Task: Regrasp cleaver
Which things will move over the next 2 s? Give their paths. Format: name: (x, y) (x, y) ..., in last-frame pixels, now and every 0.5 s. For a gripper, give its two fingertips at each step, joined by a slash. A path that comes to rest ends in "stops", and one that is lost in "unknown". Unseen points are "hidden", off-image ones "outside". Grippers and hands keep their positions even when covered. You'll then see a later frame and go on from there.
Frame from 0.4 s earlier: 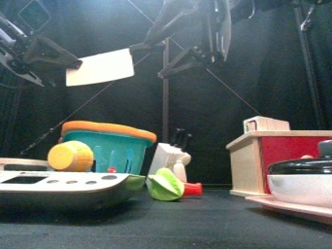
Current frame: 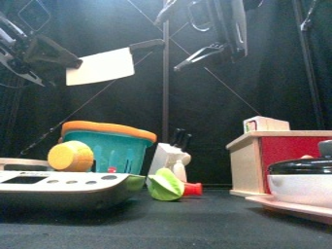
right gripper: (156, 24)/(175, 69) (177, 24)/(200, 59) (168, 15)/(178, 49) (153, 28)/(157, 61) (148, 31)/(150, 60)

